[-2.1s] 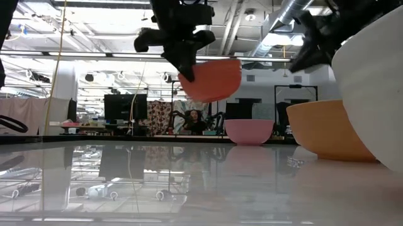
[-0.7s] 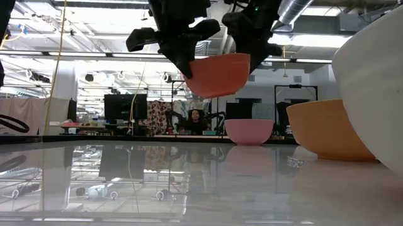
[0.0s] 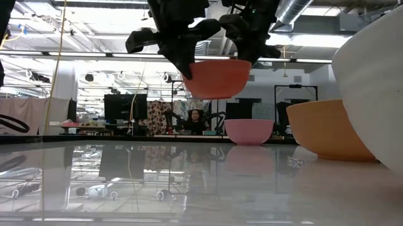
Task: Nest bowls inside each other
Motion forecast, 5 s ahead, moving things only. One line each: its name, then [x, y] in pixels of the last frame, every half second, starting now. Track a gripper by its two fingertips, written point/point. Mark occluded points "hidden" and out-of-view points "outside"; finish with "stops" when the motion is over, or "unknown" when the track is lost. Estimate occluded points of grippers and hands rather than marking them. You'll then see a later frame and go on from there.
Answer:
red bowl: [217, 78] [220, 73] [218, 67] [223, 70] [228, 79] [237, 85] [253, 88] [271, 87] [283, 86] [280, 87] [287, 93]
robot's left gripper: [188, 81]/[188, 81] [192, 78]/[184, 81] [192, 60]/[183, 63] [189, 36]/[183, 38] [187, 33]/[184, 33] [186, 4]/[186, 1] outside outside stops
robot's right gripper: [240, 80]/[241, 80] [240, 79]/[241, 80] [238, 79]/[238, 79] [239, 82]/[239, 82] [244, 88]/[245, 88] [253, 93]/[253, 93] [267, 96]/[267, 96] [290, 89]/[291, 89] [302, 92]/[303, 92] [299, 93]/[299, 93] [307, 93]/[307, 93]

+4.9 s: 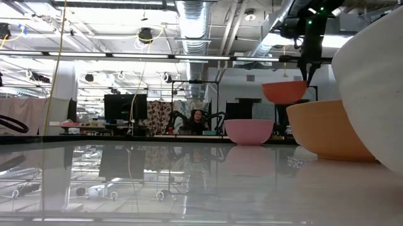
red bowl: [285, 92] [297, 98] [310, 105] hidden hidden hidden hidden hidden hidden hidden hidden
robot's left gripper: outside outside outside outside outside outside outside outside outside outside [186, 22]/[187, 17]
robot's right gripper: [305, 94]/[306, 94] [325, 96]/[325, 96] [334, 112]/[335, 112] [335, 122]/[335, 122] [334, 132]/[335, 132] [339, 133]/[340, 133] [337, 137]/[338, 138] [330, 135]/[333, 137] [328, 127]/[335, 130] [325, 116]/[338, 120] [320, 96]/[334, 102]

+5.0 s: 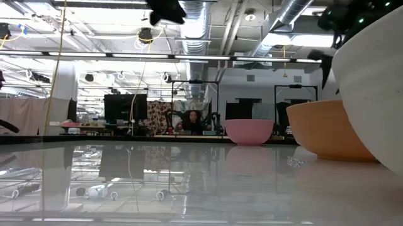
pink bowl: [249, 132] [249, 132] [249, 132] [249, 132] [248, 130] [247, 124] [246, 114] [246, 89] [262, 78] [289, 69] [309, 69]
robot's left gripper: [186, 22]/[187, 17] [203, 79]/[205, 74] [194, 65]/[196, 59] [187, 37]/[189, 30] [181, 32]/[182, 25] [180, 32]/[181, 25] [178, 33]/[179, 25] [179, 30]/[180, 23] [175, 27]/[176, 20] outside outside
robot's right gripper: [320, 96]/[334, 102] [302, 94]/[316, 100] [266, 109]/[278, 117] [260, 126]/[273, 133] [260, 134]/[267, 138] [264, 137]/[264, 138] [266, 126]/[266, 127] [263, 95]/[263, 95] [280, 88]/[281, 88] [314, 71]/[315, 71] [336, 70]/[337, 70]

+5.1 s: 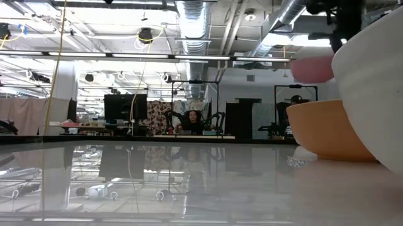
pink bowl: [314, 69] [314, 88] [312, 105] hidden hidden hidden hidden hidden hidden hidden hidden
robot's left gripper: outside [147, 2]/[147, 1] outside stops
robot's right gripper: [340, 75]/[341, 75] [332, 99]/[333, 99] [332, 112]/[333, 112] [338, 117]/[339, 117] [337, 122]/[337, 123] [337, 122]/[340, 123] [335, 119]/[341, 121] [326, 113]/[340, 116] [317, 95]/[328, 98] [308, 107]/[319, 109] [311, 114]/[323, 115]

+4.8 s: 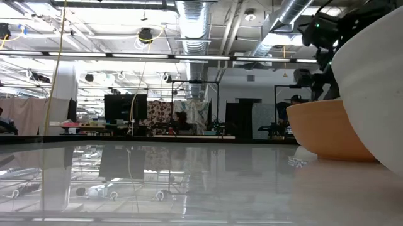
robot's left gripper: outside outside outside outside outside outside [70, 0]/outside outside outside outside outside
robot's right gripper: [310, 108]/[322, 110] [308, 116]/[320, 117] [310, 104]/[322, 106] [310, 118]/[321, 119] [299, 85]/[308, 89] [295, 71]/[301, 81] [299, 68]/[304, 79] [297, 70]/[303, 81] [297, 70]/[302, 81] [297, 70]/[302, 81] [295, 68]/[300, 79]

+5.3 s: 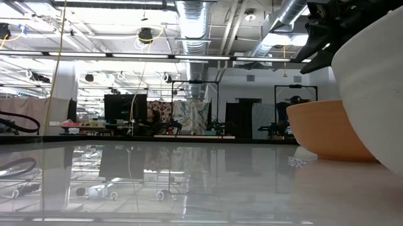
blue bowl: hidden hidden hidden hidden [13, 76] [90, 49] [145, 40] [176, 55] [185, 67] [191, 76] [196, 83]
robot's left gripper: outside outside outside outside outside [67, 79]/[67, 79] [126, 58]/[126, 58] [153, 64]/[153, 64] [174, 81]/[174, 81] [173, 85]/[173, 85] [172, 85]/[172, 85]
robot's right gripper: [295, 68]/[300, 79] [295, 68]/[300, 79] [295, 68]/[300, 79] [294, 68]/[300, 79] [294, 68]/[301, 80] [291, 67]/[298, 79] [283, 56]/[290, 69] [275, 58]/[285, 66] [249, 65]/[259, 72] [238, 64]/[248, 70] [225, 65]/[236, 72]

